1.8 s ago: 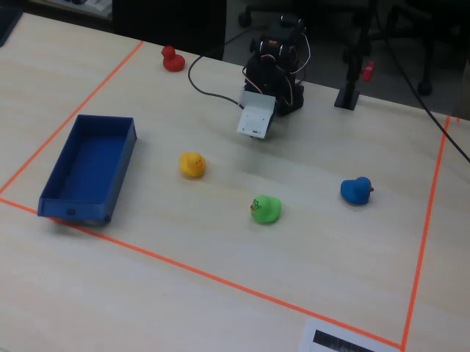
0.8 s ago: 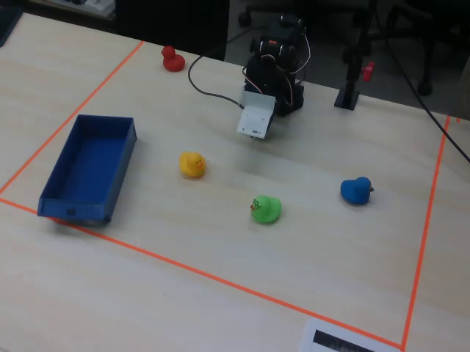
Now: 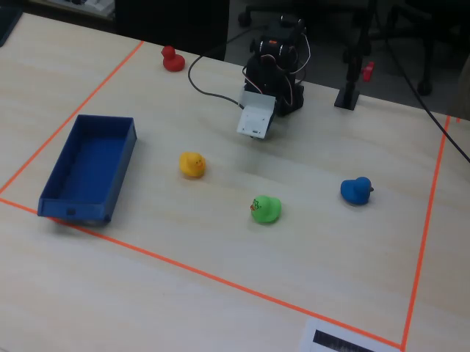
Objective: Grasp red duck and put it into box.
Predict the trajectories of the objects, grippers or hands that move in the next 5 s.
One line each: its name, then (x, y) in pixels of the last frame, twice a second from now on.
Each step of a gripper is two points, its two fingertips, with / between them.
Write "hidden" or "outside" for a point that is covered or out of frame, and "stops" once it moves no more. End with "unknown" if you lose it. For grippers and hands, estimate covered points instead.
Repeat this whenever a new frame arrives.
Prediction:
gripper: (255, 139)/(255, 139) (255, 139)/(255, 139) (255, 139)/(256, 140) (252, 141)/(252, 141) (212, 110)/(212, 110) (133, 46)/(135, 53) (148, 13)/(139, 22) (171, 20)/(157, 33) (174, 37)/(162, 52) (174, 52)/(164, 68) (173, 52)/(163, 69)

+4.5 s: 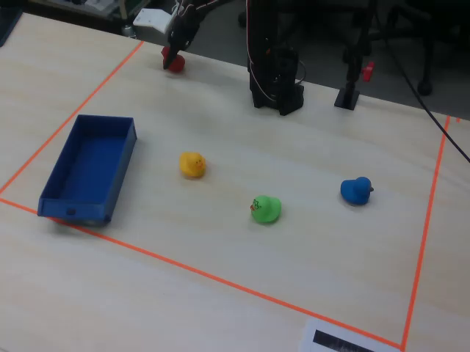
red rubber duck: (173, 60) (173, 60) (170, 58) (158, 54) (119, 60) (102, 106) (96, 125) (90, 145) (86, 160) (90, 160) (95, 159)
gripper: (174, 52)/(164, 68) (173, 52)/(163, 69) (172, 52)/(170, 56) (155, 48)/(152, 51) (111, 57)/(110, 60) (89, 102)/(89, 105) (79, 124)/(80, 127) (84, 131)/(84, 134) (91, 131)/(92, 139) (143, 107)/(143, 107) (243, 117)/(243, 117)

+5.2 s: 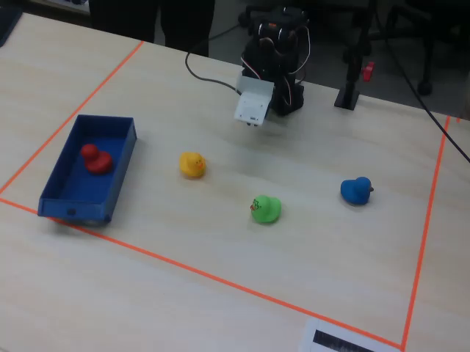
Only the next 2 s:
gripper: (251, 127)/(251, 127) (254, 138)/(254, 138) stops

